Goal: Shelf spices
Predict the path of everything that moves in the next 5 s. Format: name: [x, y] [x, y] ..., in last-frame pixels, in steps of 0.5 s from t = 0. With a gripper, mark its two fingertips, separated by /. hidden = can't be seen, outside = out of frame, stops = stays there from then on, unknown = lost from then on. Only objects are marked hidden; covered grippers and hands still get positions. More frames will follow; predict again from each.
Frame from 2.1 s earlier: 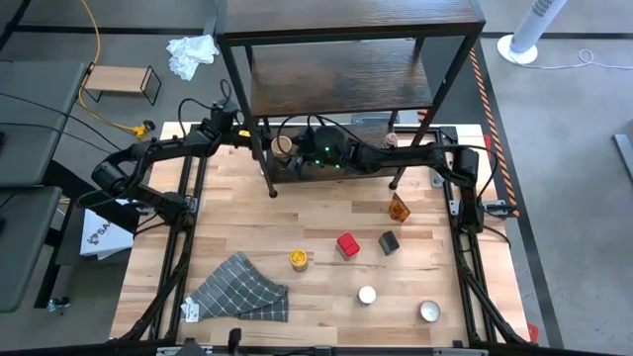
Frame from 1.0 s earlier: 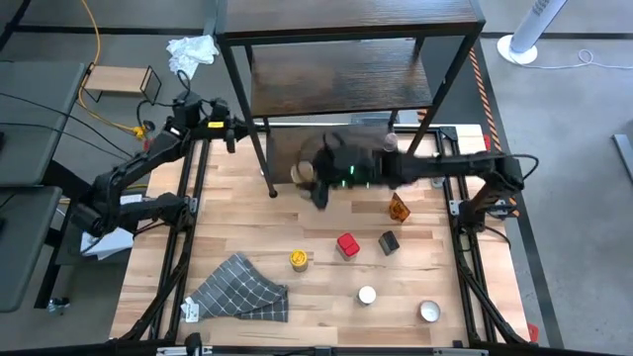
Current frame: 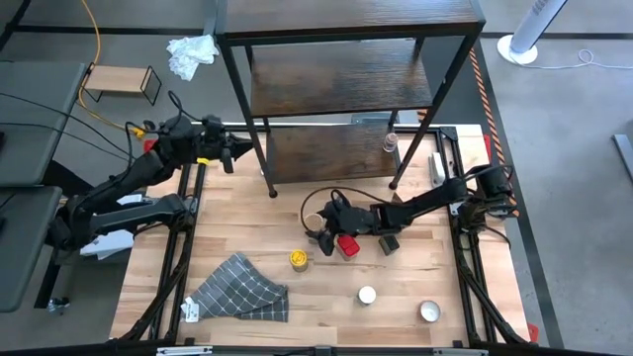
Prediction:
dark wooden shelf rack: [342, 79] [343, 83] [343, 84] [343, 84] [331, 78] [312, 79] [308, 79] [308, 79] [295, 83] [283, 86] [273, 94]
small clear spice bottle: [390, 142] [389, 143] [389, 143] [389, 143] [384, 145] [372, 152] [369, 154] [369, 154] [361, 160] [352, 166] [340, 187]
robot's left gripper: [258, 142]/[258, 142] [249, 166]/[249, 166] [258, 189]/[258, 189] [273, 170]/[273, 170] [261, 148]/[261, 148] [213, 131]/[213, 131] [232, 146]/[232, 146] [254, 175]/[254, 175] [257, 182]/[257, 182] [262, 191]/[262, 191] [283, 194]/[283, 194]
robot's right gripper: [305, 233]/[313, 216] [315, 222]/[324, 204] [355, 197]/[369, 183] [367, 194]/[383, 184] [387, 184]/[404, 170] [380, 215]/[398, 200] [386, 191]/[409, 188] [395, 153]/[417, 154] [389, 146]/[411, 139] [361, 159]/[379, 146] [344, 199]/[359, 183]

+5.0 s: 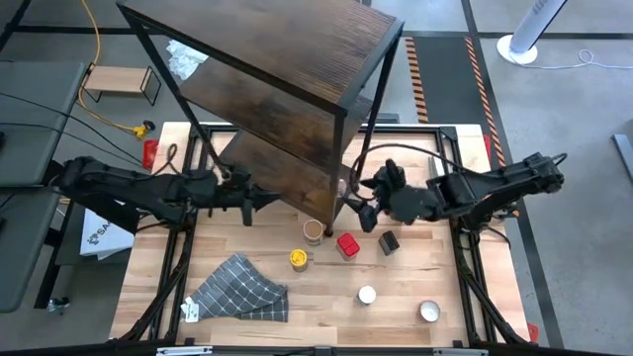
dark wooden shelf rack: [273, 94] [273, 94] [273, 94] [273, 94] [271, 95] [271, 95] [271, 95] [290, 103] [302, 107] [310, 110] [316, 112]
small clear spice bottle: [340, 187] [340, 187] [340, 187] [338, 187] [325, 187] [325, 187] [312, 193] [326, 205] [334, 211] [340, 215] [344, 220]
red-lidded spice tin: [347, 246] [347, 246] [347, 246] [347, 246] [347, 246] [347, 246] [347, 246] [355, 254] [362, 259] [366, 264] [370, 268]
robot's left gripper: [283, 194]/[283, 194] [294, 190]/[294, 190] [297, 185]/[297, 185] [301, 190]/[301, 190] [296, 192]/[296, 192] [295, 193]/[295, 193] [295, 192]/[295, 192] [294, 201]/[295, 206] [304, 193]/[306, 206] [305, 200]/[306, 214] [305, 203]/[305, 216]
robot's right gripper: [344, 199]/[359, 183] [368, 204]/[370, 202] [350, 186]/[350, 186] [345, 190]/[345, 190] [324, 196]/[324, 196] [338, 183]/[338, 183] [318, 186]/[318, 186] [337, 184]/[337, 184] [343, 184]/[343, 184] [344, 203]/[344, 203] [353, 194]/[353, 194]

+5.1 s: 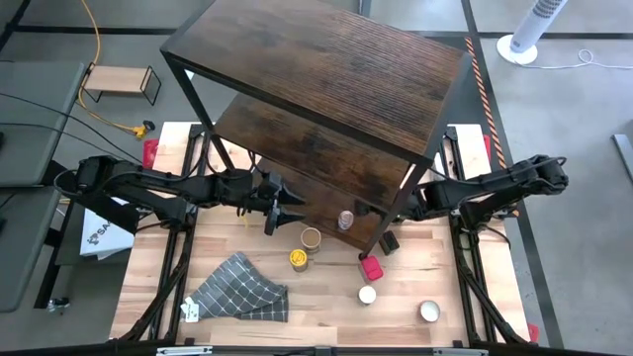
dark wooden shelf rack: [318, 113] [318, 114] [318, 114] [312, 114] [299, 114] [289, 113] [289, 113] [289, 113] [289, 113] [289, 112] [290, 105]
small clear spice bottle: [345, 221] [345, 221] [345, 222] [340, 220] [330, 217] [323, 215] [324, 220] [325, 215] [310, 211] [291, 210] [286, 215]
robot's left gripper: [305, 203]/[305, 216] [306, 202]/[305, 216] [321, 209]/[320, 227] [325, 223]/[323, 240] [324, 214]/[325, 231] [320, 204]/[321, 221] [324, 209]/[324, 226] [329, 211]/[330, 228] [311, 201]/[312, 212] [292, 203]/[294, 214] [291, 203]/[294, 213]
robot's right gripper: [354, 197]/[354, 197] [370, 213]/[370, 213] [394, 236]/[394, 236] [384, 239]/[384, 239] [354, 235]/[354, 235] [354, 233]/[354, 233] [354, 234]/[354, 234] [354, 233]/[354, 233] [358, 238]/[358, 238] [341, 246]/[341, 246] [345, 220]/[345, 220]

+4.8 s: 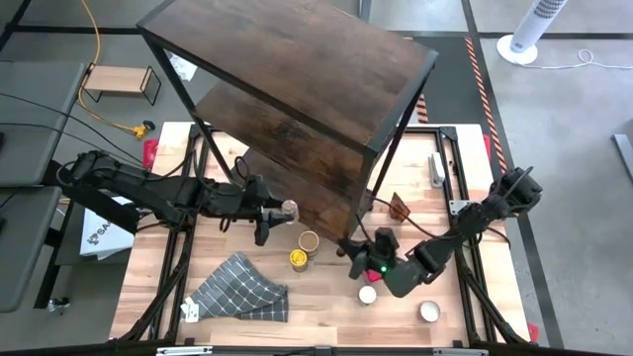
dark wooden shelf rack: [290, 112] [291, 96] [292, 84] stops
small clear spice bottle: [289, 212] [281, 221] [269, 234] [262, 235] [263, 236] [264, 236] [264, 236] [264, 236] [264, 236] [264, 236] hidden
robot's left gripper: [291, 205]/[293, 215] [291, 203]/[294, 213] [270, 231]/[272, 242] [263, 232]/[266, 241] [260, 222]/[267, 239] [265, 224]/[269, 243] [287, 249]/[287, 266] [301, 265]/[301, 265] [272, 277]/[272, 277] [274, 280]/[274, 280] [276, 245]/[276, 245]
robot's right gripper: [338, 237]/[338, 237] [358, 184]/[358, 184] [362, 179]/[362, 179] [361, 190]/[361, 190] [360, 191]/[360, 191] [367, 206]/[367, 206] [357, 262]/[357, 262] [348, 271]/[348, 271] [338, 260]/[338, 260] [314, 272]/[314, 272] [350, 250]/[350, 250]

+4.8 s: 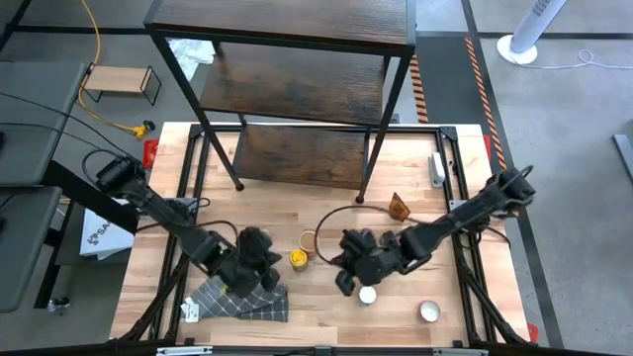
cup with tan contents: [309, 243] [309, 243] [313, 248] [318, 255] [318, 256] [318, 256] [330, 255] [333, 254] [333, 254] [337, 259] [342, 266]
yellow-lidded spice jar: [299, 260] [299, 260] [299, 261] [299, 261] [299, 261] [300, 262] [318, 275] [324, 279] stops
black spice tin: [389, 242] hidden [389, 242] [389, 242] [389, 242] [389, 242] [389, 242] [389, 242] [388, 243] [383, 246] [377, 249]
robot's left gripper: [281, 258]/[281, 258] [282, 231]/[282, 231] [309, 233]/[309, 233] [310, 244]/[310, 244] [284, 230]/[284, 230] [288, 257]/[288, 257] [318, 263]/[318, 263] [304, 245]/[304, 245] [312, 231]/[312, 231] [330, 255]/[330, 255] [329, 258]/[329, 258]
robot's right gripper: [331, 262]/[331, 262] [372, 237]/[372, 237] [381, 246]/[381, 246] [415, 270]/[415, 270] [403, 252]/[403, 252] [407, 255]/[407, 255] [411, 263]/[411, 263] [414, 250]/[414, 250] [400, 243]/[400, 243] [387, 246]/[387, 246] [380, 254]/[380, 254]

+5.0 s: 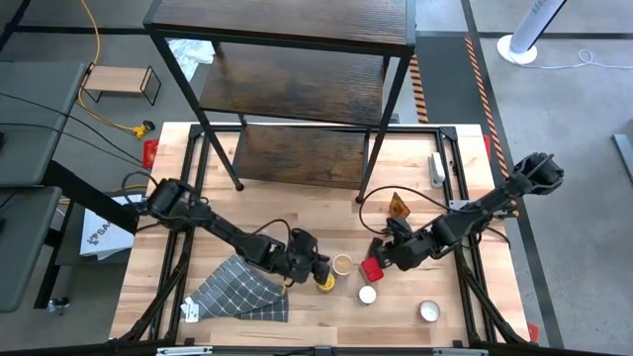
red-lidded spice tin: [371, 270] [371, 270] hidden hidden [378, 261] [387, 256] hidden hidden hidden hidden hidden
black spice tin: [377, 249] [376, 249] [375, 248] [374, 247] [377, 243] [379, 237] stops
robot's left gripper: [329, 258]/[329, 258] [312, 265]/[312, 265] [288, 251]/[288, 251] [289, 248]/[289, 248] [289, 246]/[289, 246] [288, 247]/[288, 247] [287, 253]/[287, 253] [290, 253]/[290, 253] [294, 250]/[294, 250] [296, 250]/[296, 250] [249, 210]/[249, 210]
robot's right gripper: [380, 254]/[380, 254] [387, 254]/[387, 254] [384, 257]/[384, 257] [356, 267]/[356, 267] [371, 277]/[371, 277] [389, 262]/[389, 262] [396, 270]/[399, 263] [396, 259]/[401, 237] [396, 260]/[397, 237] [391, 263]/[391, 241] [397, 260]/[398, 247]

